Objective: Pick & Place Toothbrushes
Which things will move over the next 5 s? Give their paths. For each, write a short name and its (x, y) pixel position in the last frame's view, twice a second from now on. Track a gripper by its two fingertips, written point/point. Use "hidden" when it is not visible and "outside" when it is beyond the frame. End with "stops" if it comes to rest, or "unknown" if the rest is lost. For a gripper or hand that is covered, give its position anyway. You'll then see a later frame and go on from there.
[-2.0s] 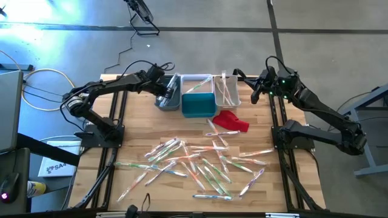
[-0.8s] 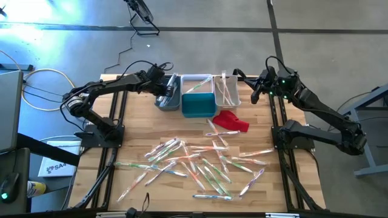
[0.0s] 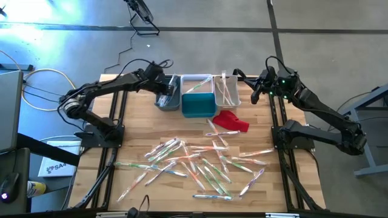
robot's left gripper: (167, 90)/(171, 91) (165, 87)/(168, 89) (170, 98)/(172, 101) (169, 108)/(171, 111) (170, 119)/(173, 122) (173, 130)/(176, 133) (173, 140)/(175, 141) (168, 150)/(169, 150) (168, 148)/(168, 149) (173, 139)/(174, 139) (173, 120)/(174, 120)

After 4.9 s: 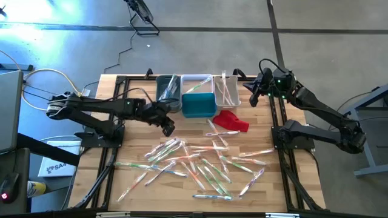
robot's left gripper: (174, 122)/(174, 123) (172, 111)/(172, 111) (181, 101)/(182, 102) (194, 107)/(194, 107) (196, 110)/(196, 111) (186, 89)/(187, 89) (180, 84)/(180, 84) (174, 83)/(175, 83) stops
robot's right gripper: (243, 84)/(243, 84) (242, 85)/(242, 85) (244, 80)/(244, 80) (257, 83)/(257, 83) (254, 91)/(254, 91) (234, 108)/(234, 108) (226, 124)/(226, 124) (225, 125)/(225, 125) (223, 132)/(224, 126) (222, 135)/(223, 129) (223, 137)/(224, 131)

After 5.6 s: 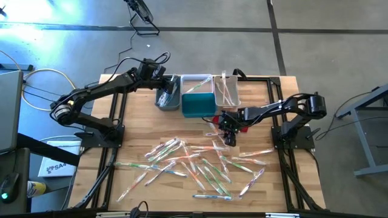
purple wrapped toothbrush: (222, 133) (222, 132) (222, 131) (221, 116) (227, 95) (223, 88) (213, 93) (203, 98) (197, 101) (198, 101) (197, 105)
robot's left gripper: (174, 83)/(174, 83) (174, 83)/(174, 83) (174, 83)/(174, 83) (174, 83)/(174, 83) (174, 83)/(174, 83) (173, 82)/(174, 83) (168, 76)/(168, 76) (165, 74)/(165, 74) stops
robot's right gripper: (223, 138)/(224, 132) (224, 135)/(224, 133) (223, 134)/(223, 133) (222, 118)/(222, 116) (227, 98)/(227, 96) (219, 90)/(220, 89) (203, 90)/(204, 89) (195, 101)/(196, 100) (198, 103)/(198, 102) (199, 103)/(199, 102) (198, 106)/(199, 102)

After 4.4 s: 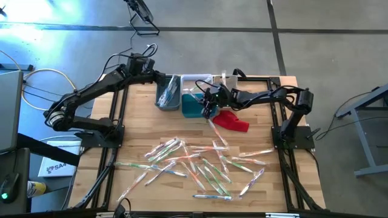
robot's right gripper: (198, 102)/(199, 101) (198, 106)/(199, 103) (198, 98)/(200, 94) (203, 89)/(205, 85) (206, 94)/(206, 94) (213, 99)/(213, 99) (223, 104)/(223, 104) (224, 115)/(225, 115) (223, 121)/(224, 121) (221, 134)/(226, 131) (217, 138)/(221, 135)

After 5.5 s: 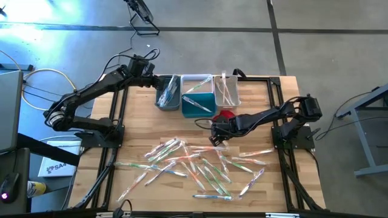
orange wrapped toothbrush: (217, 133) (217, 133) (217, 133) (217, 135) (213, 125) (219, 105) (224, 82) (223, 85) (223, 87) (223, 89) (224, 90)
robot's left gripper: (162, 80)/(162, 80) (162, 81)/(162, 81) (162, 81)/(162, 81) (161, 81)/(162, 81) (161, 81)/(162, 81) (161, 81)/(162, 81) (163, 77)/(164, 77) (164, 74)/(165, 75) (164, 73)/(165, 73) stops
robot's right gripper: (217, 135)/(221, 132) (218, 138)/(221, 135) (219, 136)/(221, 136) (220, 138)/(220, 138) (217, 130)/(217, 130) (222, 109)/(222, 109) (226, 90)/(226, 90) (225, 81)/(226, 81) (224, 86)/(224, 86) (226, 91)/(226, 91) (228, 91)/(228, 91)

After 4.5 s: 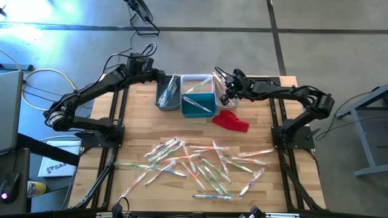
robot's left gripper: (163, 71)/(163, 72) (163, 71)/(163, 72) (163, 71)/(163, 72) (163, 71)/(163, 72) (163, 71)/(163, 72) (163, 71)/(163, 72) (163, 71)/(163, 72) (166, 77)/(166, 77) (164, 82)/(165, 82) stops
robot's right gripper: (226, 91)/(226, 91) (228, 91)/(228, 91) (228, 94)/(228, 94) (229, 95)/(229, 95) (227, 96)/(230, 94) (228, 86)/(231, 85) (228, 89)/(229, 88) (223, 103)/(223, 102) (220, 117)/(220, 117) (218, 123)/(219, 122) (212, 137)/(213, 132)

